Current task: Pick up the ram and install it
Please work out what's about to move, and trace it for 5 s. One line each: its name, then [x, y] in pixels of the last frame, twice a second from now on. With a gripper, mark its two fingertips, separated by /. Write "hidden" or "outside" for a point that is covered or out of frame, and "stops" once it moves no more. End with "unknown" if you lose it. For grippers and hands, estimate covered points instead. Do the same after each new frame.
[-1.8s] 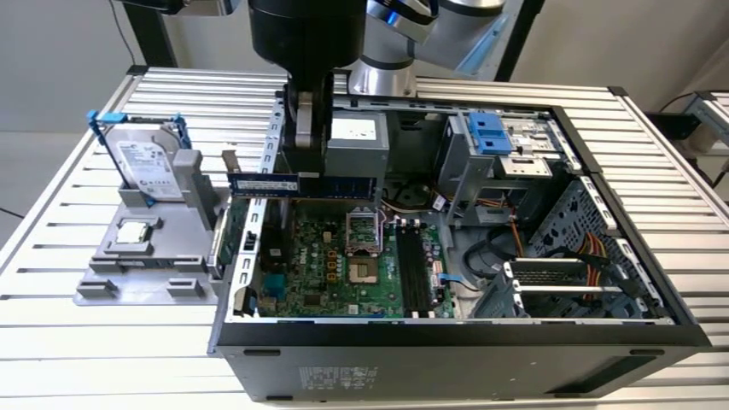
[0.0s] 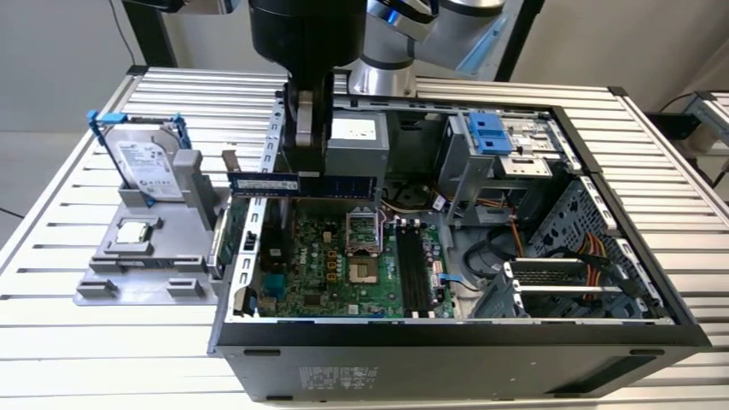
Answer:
blue RAM stick: [302, 187] [302, 187] [302, 187] [302, 187] [302, 187] [303, 187] [303, 187] [305, 187] [309, 187] [314, 187] [318, 187]
gripper: [314, 188]/[314, 188] [314, 188]/[314, 188] [314, 188]/[314, 188] [314, 188]/[314, 188] [314, 188]/[314, 188] [314, 188]/[314, 188] [314, 188]/[314, 188] [316, 188]/[316, 188] [321, 188]/[321, 188] [327, 188]/[327, 188] [331, 188]/[331, 188]

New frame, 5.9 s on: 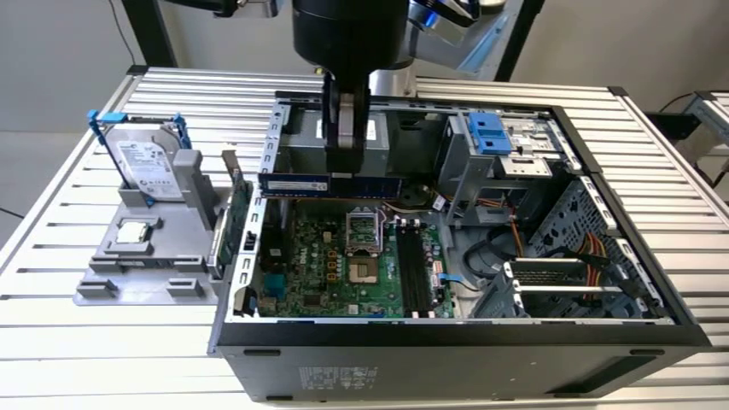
blue RAM stick: [330, 187] [336, 187] [343, 187] [352, 187] [360, 187] [369, 184] [378, 181] [388, 178] [399, 175] [409, 172] [420, 169]
gripper: [342, 188]/[342, 188] [348, 188]/[348, 188] [354, 188]/[354, 188] [362, 188]/[362, 188] [372, 188]/[372, 188] [381, 187]/[381, 187] [388, 182]/[388, 182] [396, 178]/[396, 178] [405, 175]/[405, 175] [415, 172]/[415, 172] [426, 170]/[426, 170]

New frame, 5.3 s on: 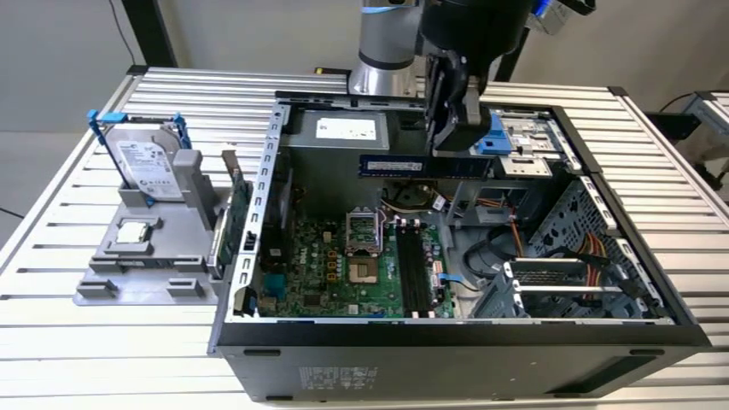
blue RAM stick: [426, 167] [432, 166] [437, 164] [443, 162] [447, 162] stops
gripper: [434, 169]/[434, 169] [444, 167]/[444, 167] [450, 166]/[450, 166] [452, 164]/[452, 164] [457, 164]/[457, 164] stops

